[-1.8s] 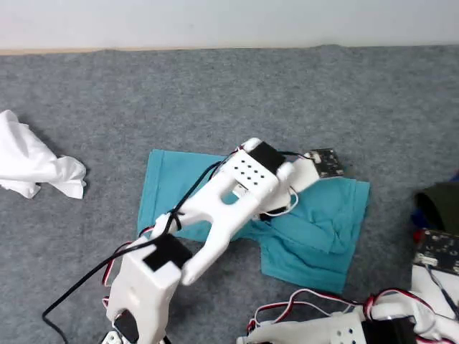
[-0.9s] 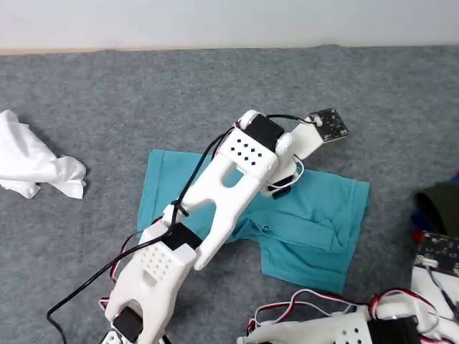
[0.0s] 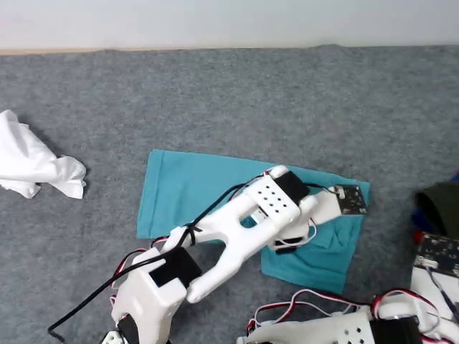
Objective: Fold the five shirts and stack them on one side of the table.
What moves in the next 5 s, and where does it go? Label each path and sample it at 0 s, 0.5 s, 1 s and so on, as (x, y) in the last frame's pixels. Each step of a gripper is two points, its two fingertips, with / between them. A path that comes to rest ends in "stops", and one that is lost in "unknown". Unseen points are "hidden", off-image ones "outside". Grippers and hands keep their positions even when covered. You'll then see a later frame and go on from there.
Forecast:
left gripper: (278, 241)/(276, 235) (276, 229)/(273, 224) (275, 213)/(272, 207) (277, 204)/(274, 198) (288, 239)/(287, 234) (294, 205)/(291, 199) (285, 181)/(281, 175) (209, 153)/(203, 149) (105, 150)/(97, 148) (112, 165)/(104, 163) (118, 171)/(109, 169)
right gripper: (401, 318)/(409, 320) (401, 318)/(409, 320) (401, 318)/(409, 320) (401, 318)/(409, 320) (401, 318)/(409, 320) (402, 319)/(410, 321) (397, 318)/(405, 319) (380, 301)/(388, 300) (351, 261)/(359, 258) (331, 241)/(339, 237) (323, 233)/(331, 229)

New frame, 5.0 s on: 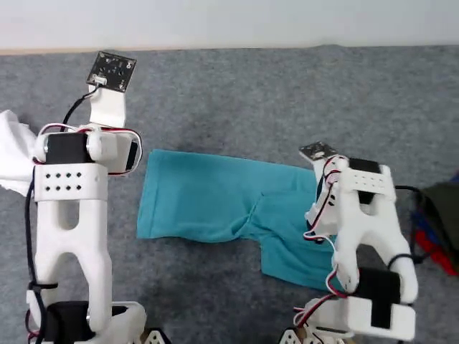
left gripper: (118, 171)/(109, 169) (118, 172)/(110, 170) (118, 172)/(110, 170) (119, 172)/(110, 170) (119, 172)/(110, 170) (119, 172)/(110, 170) (128, 163)/(118, 161) (143, 159)/(132, 156) (148, 157)/(137, 154) (146, 157)/(135, 153) (144, 155)/(133, 151)
right gripper: (323, 233)/(331, 229) (323, 236)/(330, 232) (328, 240)/(334, 236) (352, 247)/(358, 244) (355, 242)/(361, 238) (358, 236)/(365, 231) (358, 213)/(368, 210) (354, 207)/(364, 205) (353, 205)/(363, 203) (342, 200)/(351, 196) (331, 195)/(340, 191)

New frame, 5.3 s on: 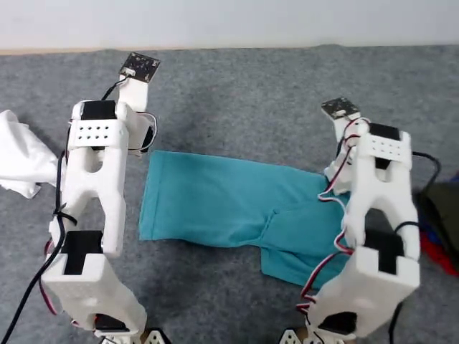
left gripper: (144, 155)/(133, 151) (144, 155)/(133, 151) (144, 155)/(133, 151) (154, 157)/(144, 152) (155, 159)/(149, 156) (154, 160)/(149, 157) (154, 160)/(149, 157) (156, 157)/(146, 153) (158, 156)/(146, 152) (196, 179)/(186, 173) (251, 227)/(246, 219)
right gripper: (338, 188)/(346, 184) (358, 180)/(366, 176) (360, 185)/(369, 180) (357, 191)/(365, 187) (348, 193)/(353, 190) (348, 186)/(353, 182) (351, 179)/(356, 175) (351, 183)/(357, 178) (356, 187)/(364, 182) (375, 189)/(384, 184) (398, 250)/(408, 250)

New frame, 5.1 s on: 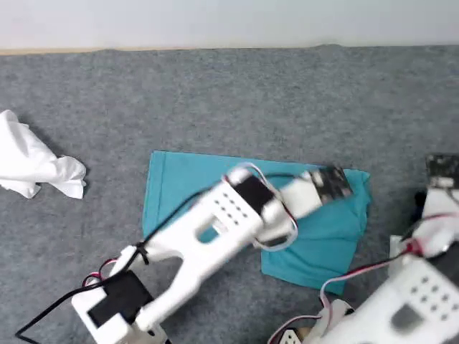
teal shirt: (261, 213) (261, 213) (261, 213) (260, 211) (256, 202) (252, 196) stops
left gripper: (263, 237)/(258, 229) (273, 266)/(271, 253) (281, 272)/(280, 264) (294, 264)/(293, 258) (279, 229)/(277, 225) (260, 203)/(256, 198) (274, 205)/(268, 197) (277, 204)/(272, 196) (293, 236)/(290, 229) (289, 188)/(284, 182) (247, 142)/(240, 137)
right gripper: (402, 265)/(412, 267) (400, 282)/(410, 285) (399, 289)/(410, 292) (399, 289)/(410, 292) (397, 290)/(408, 292) (394, 291)/(404, 294) (394, 291)/(404, 294) (394, 291)/(404, 294) (394, 291)/(404, 294) (394, 291)/(404, 294) (376, 279)/(386, 279)

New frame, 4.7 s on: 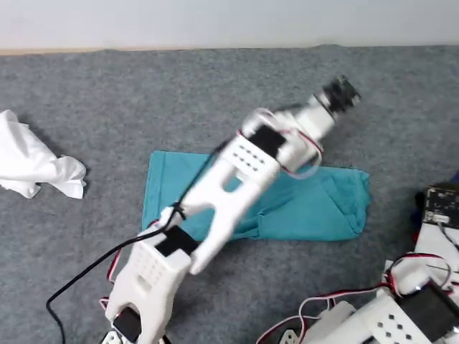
left gripper: (288, 168)/(282, 163) (221, 131)/(212, 127) (153, 140)/(144, 138) (76, 153)/(67, 155) (13, 216)/(5, 220) (32, 247)/(24, 250) (47, 259)/(38, 263) (51, 262)/(42, 266) stops
right gripper: (394, 291)/(404, 294) (366, 274)/(376, 273) (356, 274)/(366, 272) (336, 264)/(346, 262) (298, 229)/(308, 226) (250, 189)/(262, 187) (210, 184)/(223, 183) (166, 191)/(181, 189) (144, 196)/(159, 193) (144, 198)/(153, 196) (153, 191)/(158, 190)

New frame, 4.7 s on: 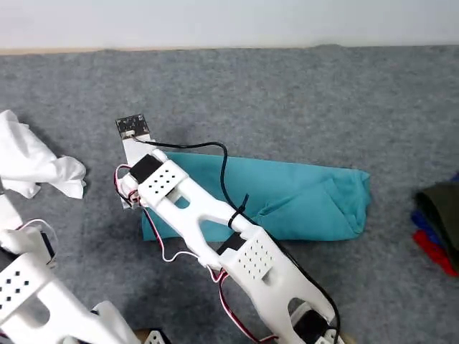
teal shirt: (254, 199) (256, 199) (257, 200) (266, 201) (280, 202) (292, 203) (300, 204) (304, 204) stops
right gripper: (146, 198)/(151, 196) (157, 187)/(162, 186) (168, 176)/(173, 175) (203, 177)/(208, 176) (255, 185)/(260, 185) (300, 188)/(306, 189) (331, 187)/(336, 188) (339, 195)/(346, 197) (340, 189)/(350, 190) (315, 182)/(325, 183) (315, 175)/(325, 175)

